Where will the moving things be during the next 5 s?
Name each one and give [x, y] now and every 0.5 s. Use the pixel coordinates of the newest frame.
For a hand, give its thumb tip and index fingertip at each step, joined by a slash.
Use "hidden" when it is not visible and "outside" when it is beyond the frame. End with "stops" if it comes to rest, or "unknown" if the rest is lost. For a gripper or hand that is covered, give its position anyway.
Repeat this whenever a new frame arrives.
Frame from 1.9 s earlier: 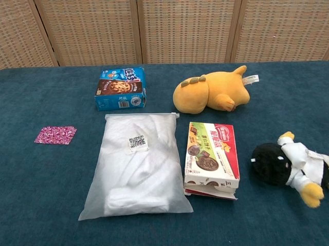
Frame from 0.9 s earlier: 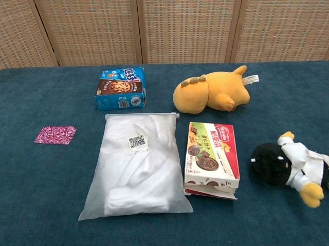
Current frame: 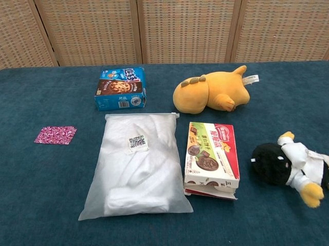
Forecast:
pink patterned playing card: [57, 135] [57, 135] [57, 135] [57, 135] [57, 135] [49, 135] [19, 136] [4, 137] stops
pink patterned playing card: [56, 135] [56, 135] [56, 135] [56, 135] [56, 135] [50, 135] [39, 135] [36, 136] stops
left robot hand: outside [0, 133]/[23, 109] [13, 141]/[41, 124] [29, 146]/[53, 129] [38, 151]/[61, 133] [30, 153]/[53, 135] [9, 155]/[26, 137] [0, 145]/[10, 125] [3, 140]/[28, 122] [10, 145]/[37, 128] [17, 150]/[43, 134]

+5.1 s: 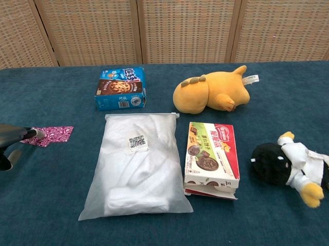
pink patterned playing card: [36, 137] [35, 140] [34, 151] [31, 157] stops
left robot hand: [19, 151]/[44, 135] [16, 158]/[42, 140] [8, 170]/[39, 151] [2, 179]/[35, 157] [5, 158]/[35, 129] [12, 142]/[34, 89] [31, 129]/[47, 94] [45, 134]/[57, 105] [47, 140]/[59, 114] [51, 142]/[62, 120] [54, 143]/[64, 122]

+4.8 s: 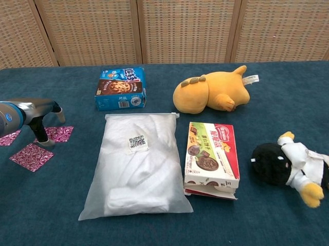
pink patterned playing card: [54, 134] [54, 134] [54, 134] [54, 134] [54, 134] [54, 135] [54, 135] [53, 135] [52, 135] [48, 134] [38, 128]
left robot hand: [53, 143]/[64, 122] [54, 143]/[64, 123] [54, 143]/[62, 124] [53, 143]/[61, 125] [53, 143]/[61, 126] [52, 143]/[61, 127] [52, 144]/[60, 127] [52, 144]/[60, 128] [50, 144]/[59, 128] [46, 142]/[54, 127] [34, 136]/[43, 121]

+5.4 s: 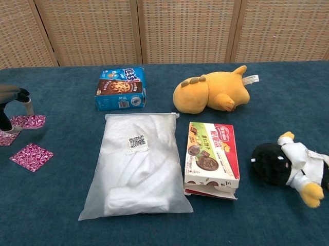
pink patterned playing card: [26, 122] [6, 128] [1, 121] [1, 129] [2, 132] [3, 132] [4, 134] stops
left robot hand: [22, 129]/[31, 115] [0, 136]/[8, 121] [0, 130]/[0, 116] [0, 138]/[0, 122] [0, 141]/[0, 125] [0, 141]/[2, 124] [0, 143]/[5, 121] [0, 143]/[11, 116] [4, 148]/[25, 120] [2, 157]/[30, 128] [11, 164]/[39, 137]

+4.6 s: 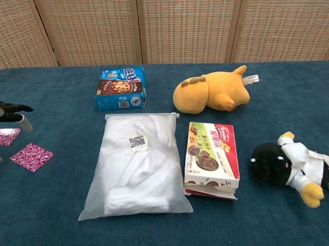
left robot hand: [1, 159]/[31, 130] [13, 166]/[42, 138] [17, 167]/[46, 141] [18, 167]/[46, 141] [18, 169]/[44, 145] [17, 170]/[42, 147] [16, 169]/[41, 148] [16, 169]/[40, 148] [17, 168]/[40, 149] stops

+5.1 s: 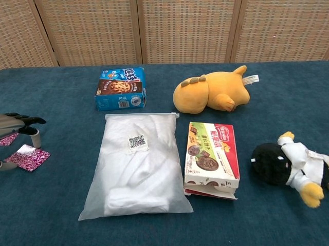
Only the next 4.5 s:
pink patterned playing card: [27, 158] [18, 147] [6, 137] [2, 131] [2, 132] [2, 132] [3, 134] [2, 132] [4, 137] [4, 137]
left robot hand: [16, 165]/[38, 147] [8, 155]/[28, 137] [1, 145]/[8, 128] [0, 139]/[1, 122] [0, 141]/[0, 123] [0, 141]/[0, 123] [0, 142]/[0, 125] [0, 141]/[0, 122] outside [0, 120]/[2, 79]

